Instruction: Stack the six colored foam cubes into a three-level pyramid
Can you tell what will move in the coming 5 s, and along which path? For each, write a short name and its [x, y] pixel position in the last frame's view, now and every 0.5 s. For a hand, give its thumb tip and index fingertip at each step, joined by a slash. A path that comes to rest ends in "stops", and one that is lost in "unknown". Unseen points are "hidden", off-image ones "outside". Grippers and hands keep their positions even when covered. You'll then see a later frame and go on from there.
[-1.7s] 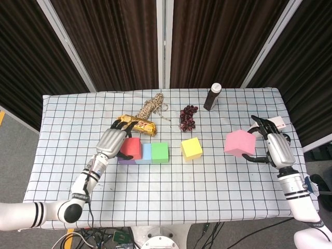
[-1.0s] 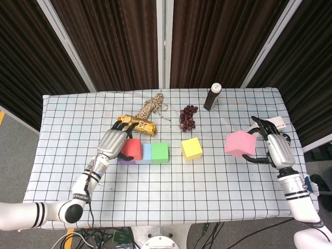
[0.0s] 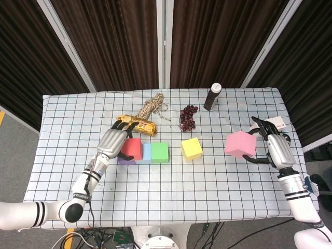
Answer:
pink foam cube: [241, 144] [241, 144] [241, 145] [225, 144] [181, 148] [169, 145] [160, 144] [157, 146] [154, 147] stops
left robot hand: [134, 158]/[139, 123] [134, 158]/[139, 124] [134, 158]/[139, 124] [100, 160]/[99, 122] [54, 173]/[43, 136] [51, 182]/[40, 145] [50, 188]/[39, 150] stops
right robot hand: [243, 156]/[248, 133] [243, 156]/[249, 133] [243, 156]/[249, 133] [228, 155]/[230, 132] [186, 156]/[172, 123] [174, 154]/[160, 121] [164, 153]/[151, 120] [160, 154]/[148, 121] [157, 155]/[145, 122] [156, 156]/[144, 122] [154, 156]/[144, 123]

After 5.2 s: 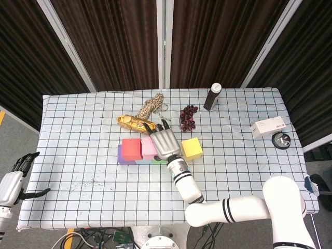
left robot hand: [50, 189]/[39, 153] [52, 189]/[42, 152] [55, 190]/[47, 154] [56, 190]/[48, 154] [57, 190]/[49, 154] [57, 190]/[49, 154] [58, 190]/[49, 153] [57, 190]/[48, 153] stops
right robot hand: [154, 157]/[144, 123] [153, 157]/[143, 123] [153, 157]/[142, 123] [153, 157]/[143, 124] [153, 157]/[143, 124] [155, 158]/[144, 125] [150, 157]/[140, 120] [137, 160]/[125, 124] [129, 160]/[117, 126] [128, 158]/[118, 123] [128, 156]/[118, 122]

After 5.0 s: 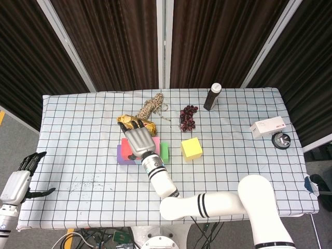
left robot hand: [56, 188]/[47, 152] [56, 187]/[48, 151] [57, 187]/[49, 151] [57, 187]/[48, 151] [57, 187]/[49, 151] [58, 187]/[49, 151] [57, 187]/[48, 151] [57, 186]/[48, 150] [60, 187]/[49, 151] [62, 188]/[52, 152] [63, 189]/[53, 152]
right robot hand: [128, 156]/[118, 122] [129, 156]/[119, 121] [130, 156]/[120, 121] [129, 156]/[119, 122] [130, 156]/[120, 122] [130, 157]/[119, 123] [136, 157]/[125, 122] [168, 149]/[158, 113] [197, 155]/[184, 124] [198, 156]/[185, 127] [195, 150]/[184, 119]

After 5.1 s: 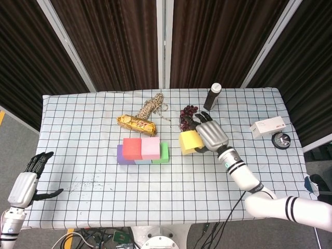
yellow foam cube: [191, 142] [174, 130] [143, 136] [136, 140] [135, 142] stops
right robot hand: [195, 149]/[184, 117] [177, 138]/[167, 99] [146, 145]/[131, 106] [140, 149]/[125, 110] [138, 151]/[123, 113] [139, 152]/[124, 113] [140, 150]/[127, 112] stops

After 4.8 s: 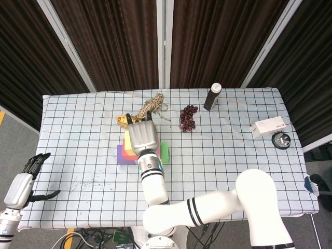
left robot hand: [60, 191]/[50, 153] [61, 191]/[51, 153] [61, 190]/[51, 153] [61, 190]/[52, 153] [63, 191]/[53, 154] [64, 191]/[54, 154] [64, 191]/[55, 154] stops

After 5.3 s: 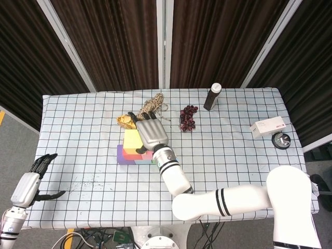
right robot hand: [136, 150]/[128, 113] [136, 150]/[128, 113] [136, 151]/[128, 113] [138, 152]/[128, 115] [139, 153]/[128, 116] [157, 150]/[148, 113] [173, 148]/[167, 113] [174, 151]/[170, 118] [171, 151]/[168, 119] [169, 150]/[165, 119] [167, 151]/[163, 119]

